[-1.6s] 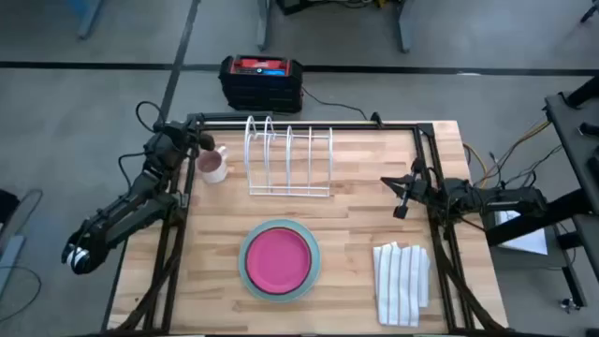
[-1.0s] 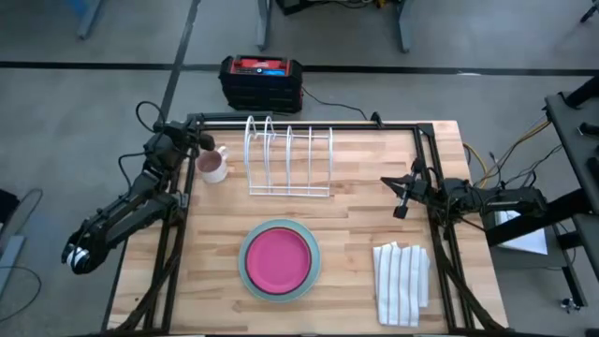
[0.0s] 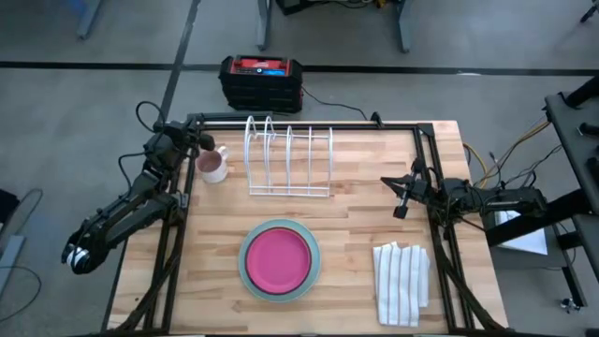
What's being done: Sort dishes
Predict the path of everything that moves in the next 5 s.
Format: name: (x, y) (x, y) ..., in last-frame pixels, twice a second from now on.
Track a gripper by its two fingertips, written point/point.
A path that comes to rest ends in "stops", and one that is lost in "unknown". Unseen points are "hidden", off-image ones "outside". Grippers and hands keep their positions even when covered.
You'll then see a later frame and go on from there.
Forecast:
robot's left gripper: (196, 116)/(196, 116) (196, 116)/(196, 116) (196, 116)/(196, 116) (196, 116)/(196, 116) (198, 113)/(198, 113) (220, 129)/(220, 129) (243, 160)/(243, 160) (263, 200)/(263, 200) (268, 217)/(268, 217) (260, 236)/(260, 236) (259, 240)/(259, 240)

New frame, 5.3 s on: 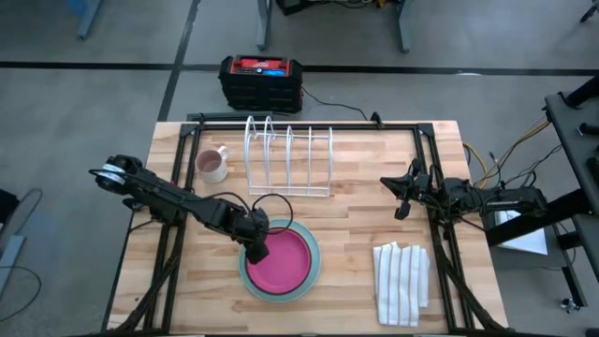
robot's left gripper: (259, 241)/(259, 241) (257, 239)/(257, 239) (254, 236)/(259, 243) (254, 237)/(259, 245) (254, 237)/(258, 246) (255, 239)/(257, 242) (259, 238)/(259, 238) (257, 232)/(261, 239) (251, 230)/(258, 240) (254, 236)/(256, 240) (250, 235)/(250, 235)

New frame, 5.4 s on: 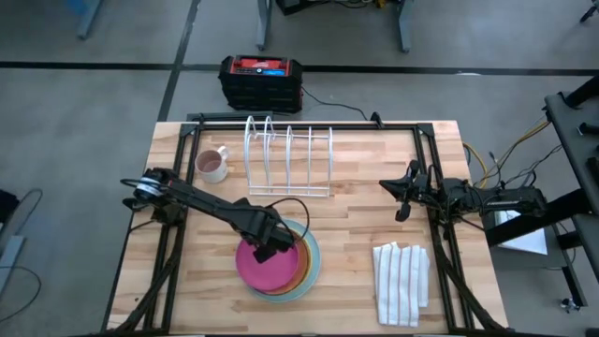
pink plate: (268, 259) (289, 215) (306, 166) (305, 137) (304, 142) (310, 185) (312, 199) (314, 198) (318, 197) (323, 195) (327, 194)
robot's left gripper: (253, 230)/(253, 230) (282, 193)/(282, 193) (282, 140)/(282, 140) (278, 116)/(278, 117) (269, 117)/(270, 117) (284, 174)/(284, 174) (283, 176)/(284, 176) (285, 177)/(285, 177) (291, 179)/(292, 179) (293, 182)/(299, 191) (305, 183)/(313, 196)
robot's right gripper: (379, 182)/(379, 182) (379, 182)/(379, 182) (379, 182)/(379, 182) (379, 182)/(379, 182) (378, 181)/(378, 181) (381, 187)/(381, 186) (371, 190)/(370, 185) (345, 202)/(345, 190) (336, 198)/(337, 188) (339, 186)/(339, 184) (342, 185)/(342, 184)

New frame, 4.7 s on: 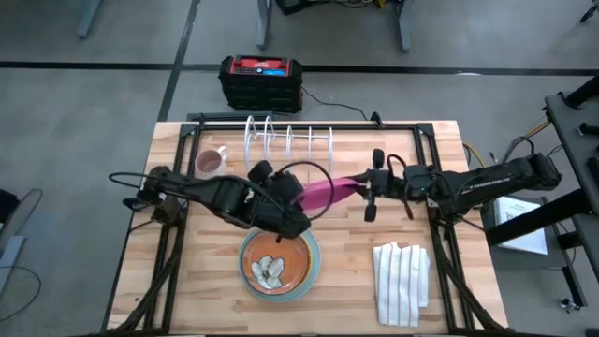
pink plate: (324, 194) (328, 194) (330, 192) (312, 135) (317, 126) (317, 126) (317, 126) (317, 129) (317, 132) (318, 137) (319, 141)
robot's left gripper: (296, 182)/(305, 196) (309, 185)/(314, 192) (308, 184)/(309, 186) (286, 131)/(287, 131) (298, 128)/(300, 129) (304, 131)/(306, 131) (302, 130)/(304, 130) (301, 130)/(302, 130) (302, 135)/(304, 135) (305, 142)/(308, 143) (307, 143)/(310, 144)
robot's right gripper: (342, 184)/(342, 182) (342, 183)/(343, 179) (347, 175)/(349, 167) (370, 169)/(376, 159) (376, 175)/(384, 164) (379, 182)/(387, 173) (379, 185)/(387, 175) stops

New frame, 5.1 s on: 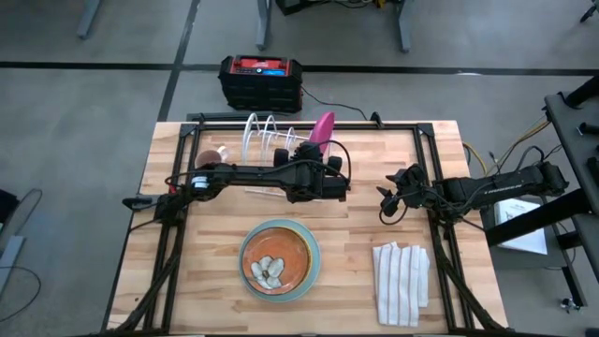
pink plate: (319, 142) (313, 170) (311, 179) (311, 178) (313, 176) (316, 170) (318, 165) (320, 160) (322, 155) stops
robot's left gripper: (307, 144)/(311, 144) (304, 144)/(314, 146) (308, 158)/(317, 165) (300, 214)/(300, 215) (296, 204)/(296, 204) (299, 195)/(299, 195) (299, 183)/(299, 183) (302, 183)/(302, 183) (316, 156)/(316, 156) (316, 152)/(316, 152) (313, 156)/(313, 158)
robot's right gripper: (377, 187)/(385, 177) (377, 187)/(385, 177) (377, 189)/(385, 179) (376, 188)/(384, 179) (376, 186)/(383, 177) (376, 186)/(383, 177) (376, 186)/(383, 177) (368, 178)/(374, 170) (375, 152)/(376, 150) (372, 154)/(372, 154) (373, 149)/(374, 148)

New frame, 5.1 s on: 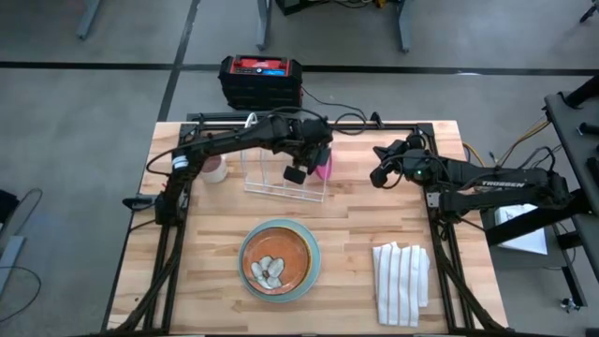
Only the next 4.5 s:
robot's left gripper: (313, 154)/(312, 157) (317, 149)/(315, 157) (317, 153)/(315, 160) (317, 154)/(314, 161) (316, 156)/(313, 163) (313, 165)/(309, 171) (319, 156)/(316, 163) (315, 164)/(312, 171) stops

